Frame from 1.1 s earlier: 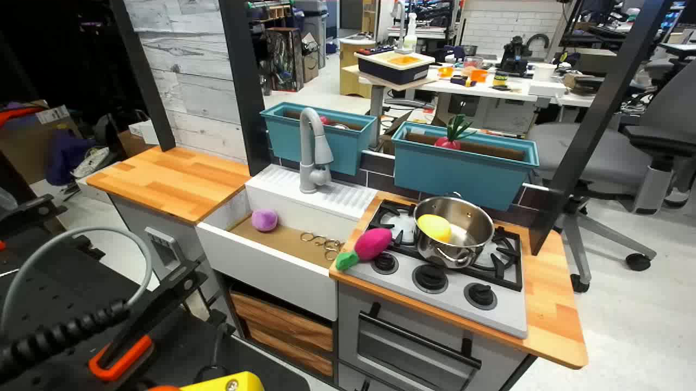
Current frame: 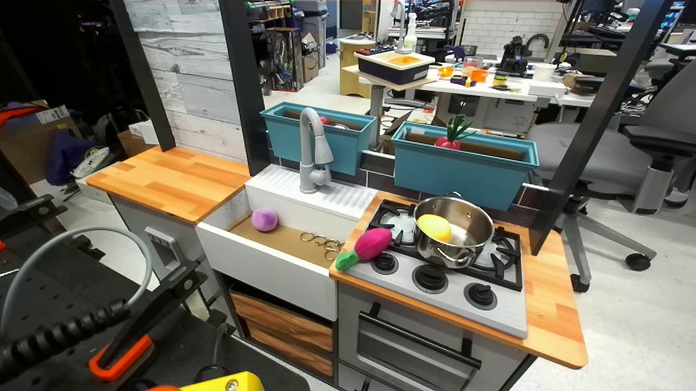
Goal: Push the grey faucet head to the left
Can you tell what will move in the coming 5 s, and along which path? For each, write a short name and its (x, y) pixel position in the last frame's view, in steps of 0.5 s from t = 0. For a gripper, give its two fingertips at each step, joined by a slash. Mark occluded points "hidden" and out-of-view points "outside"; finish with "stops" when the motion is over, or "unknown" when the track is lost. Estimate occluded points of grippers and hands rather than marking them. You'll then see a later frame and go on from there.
gripper: outside outside outside outside (215, 6)/outside (292, 77)/(252, 71) (328, 131)/(289, 124) (330, 126)/(295, 117) (324, 129)/(291, 117) (319, 141)/(287, 127) (300, 139)/(270, 118)

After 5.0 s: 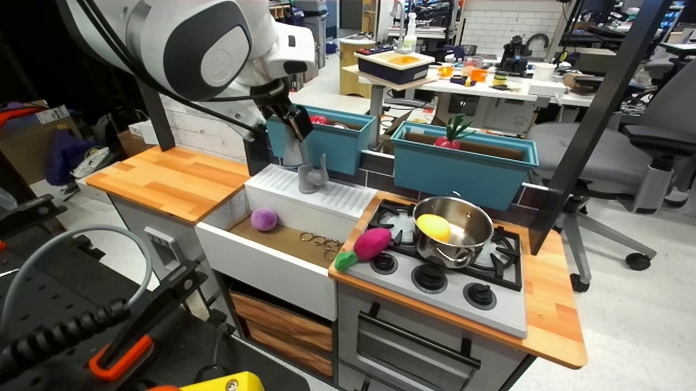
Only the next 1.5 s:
gripper: (300, 139)/(270, 118) (286, 139)/(258, 114) (275, 137)/(246, 113) (270, 144)/(241, 121)

